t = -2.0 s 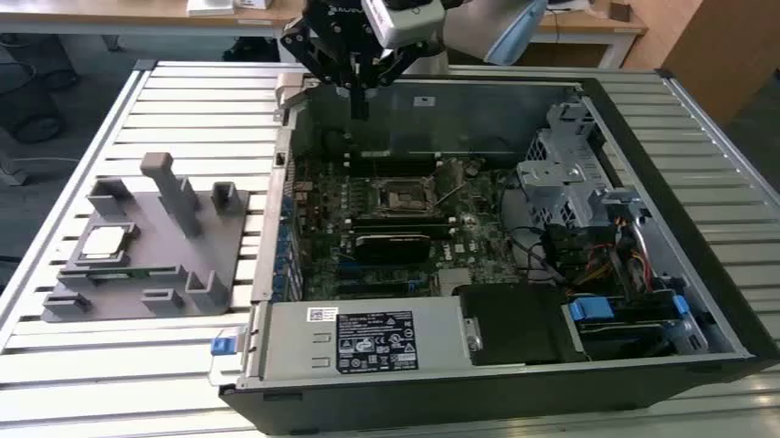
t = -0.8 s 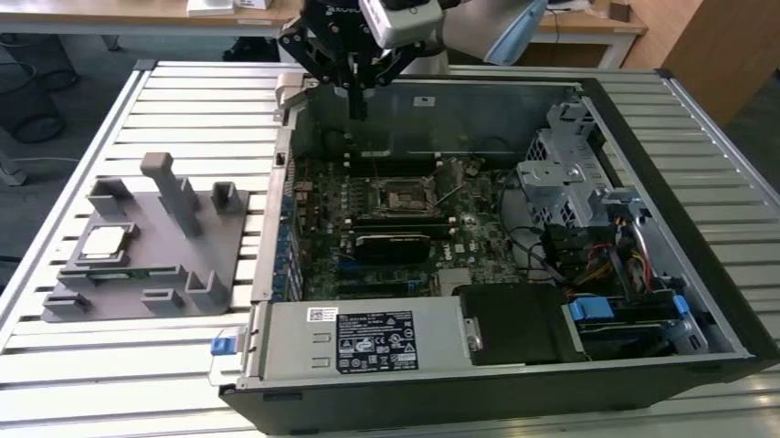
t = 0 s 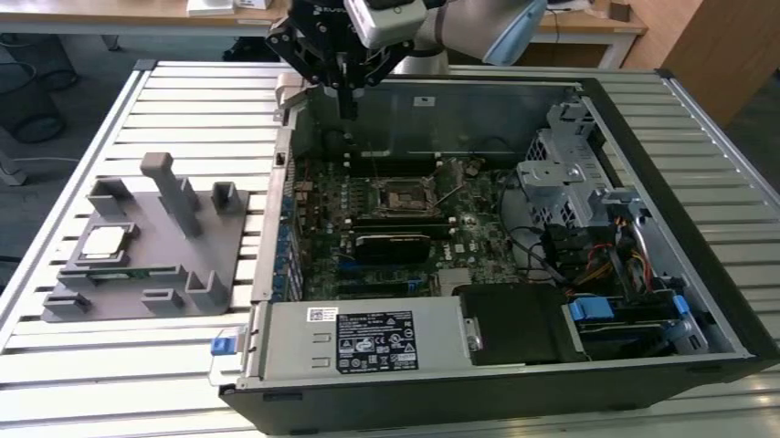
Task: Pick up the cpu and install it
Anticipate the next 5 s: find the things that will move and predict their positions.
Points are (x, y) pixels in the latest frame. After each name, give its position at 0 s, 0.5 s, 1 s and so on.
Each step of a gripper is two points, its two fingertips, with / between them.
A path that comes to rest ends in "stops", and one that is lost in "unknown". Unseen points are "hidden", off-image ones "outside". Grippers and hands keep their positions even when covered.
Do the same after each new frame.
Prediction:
gripper: (348, 122)/(348, 122) (343, 122)/(343, 122) (338, 122)/(337, 122) (332, 122)/(331, 122) (326, 122)/(325, 122) (322, 122)/(321, 122) (317, 122)/(316, 122) (313, 122)/(313, 122) (309, 122)/(308, 122) (305, 122)/(304, 122) (300, 122)/(300, 122)

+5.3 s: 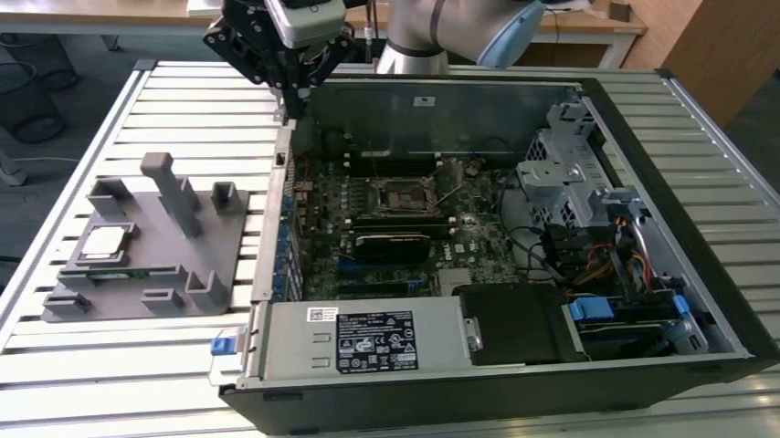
gripper: (298, 122)/(297, 122) (293, 122)/(293, 122) (289, 122)/(288, 122) (283, 122)/(283, 122) (277, 123)/(277, 122) (270, 123)/(269, 123) (261, 123)/(261, 123) (253, 123)/(252, 123) (246, 123)/(246, 123) (239, 123)/(239, 123) (232, 124)/(232, 124)

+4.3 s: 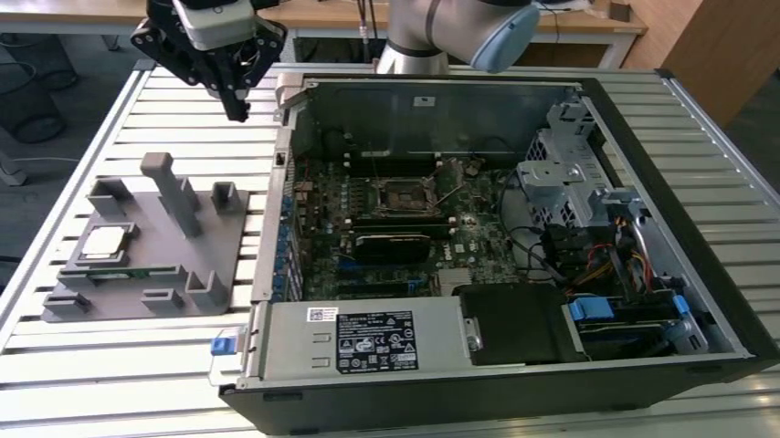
gripper: (242, 123)/(242, 123) (236, 124)/(235, 124) (226, 124)/(226, 124) (216, 124)/(215, 124) (207, 125)/(206, 125) (199, 125)/(199, 125) (193, 125)/(192, 125) (187, 125)/(186, 125) (182, 126)/(181, 126) (177, 126)/(176, 126) (171, 126)/(170, 126)

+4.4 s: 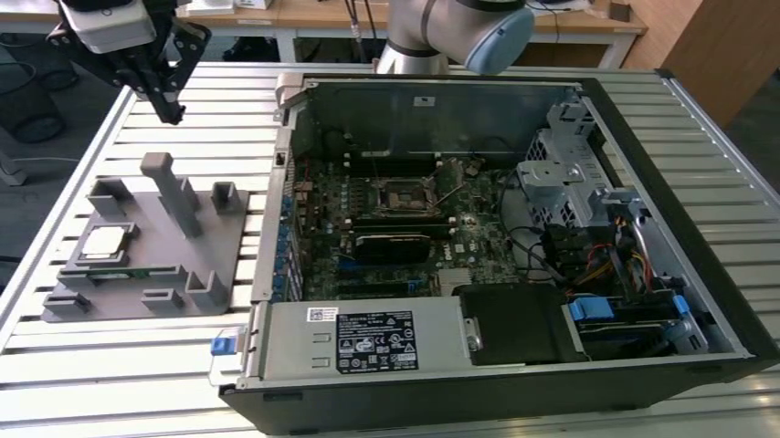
gripper: (178, 126)/(177, 126) (172, 126)/(171, 126) (166, 126)/(166, 126) (161, 126)/(161, 126) (155, 127)/(155, 127) (149, 127)/(149, 127) (143, 127)/(142, 127) (135, 127)/(134, 127) (124, 128)/(123, 128) (111, 130)/(110, 130) (104, 130)/(103, 130)

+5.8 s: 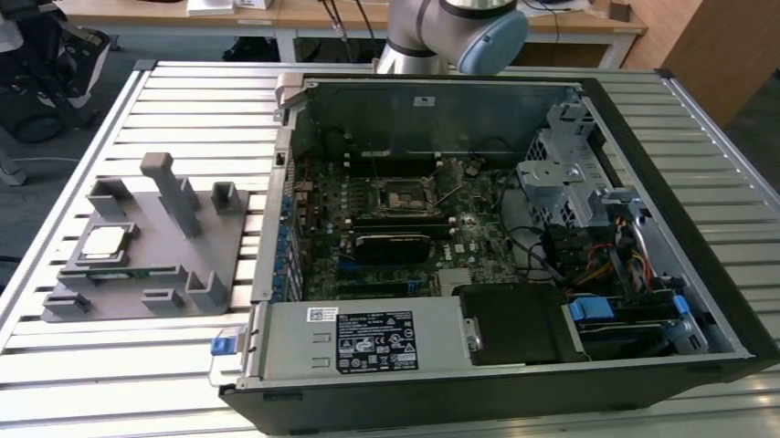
gripper: (92, 131)/(91, 131) (84, 132)/(84, 132) (75, 133)/(74, 133) (61, 133)/(60, 133) (49, 134)/(48, 134) (42, 135)/(42, 135) (38, 135)/(38, 135) stops

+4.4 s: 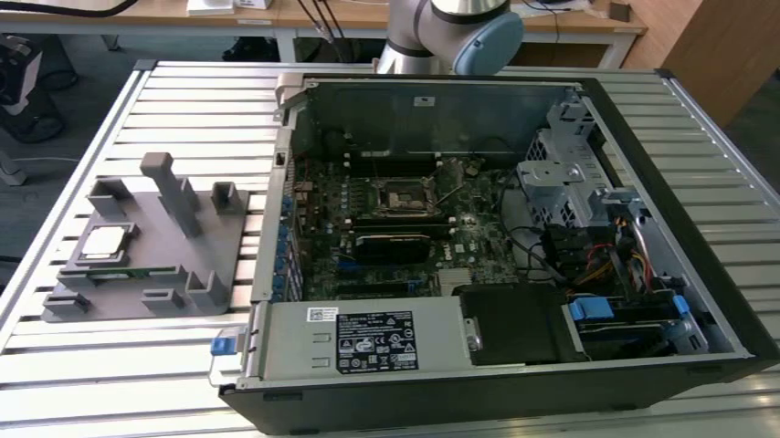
gripper: (33, 137)/(33, 137) (34, 138)/(33, 138) (36, 141)/(35, 141) (45, 144)/(29, 143) (55, 144)/(17, 143) (60, 145)/(11, 142) (63, 146)/(9, 143) (64, 148)/(10, 146) (64, 152)/(11, 149) (66, 156)/(13, 153) (66, 160)/(13, 157)

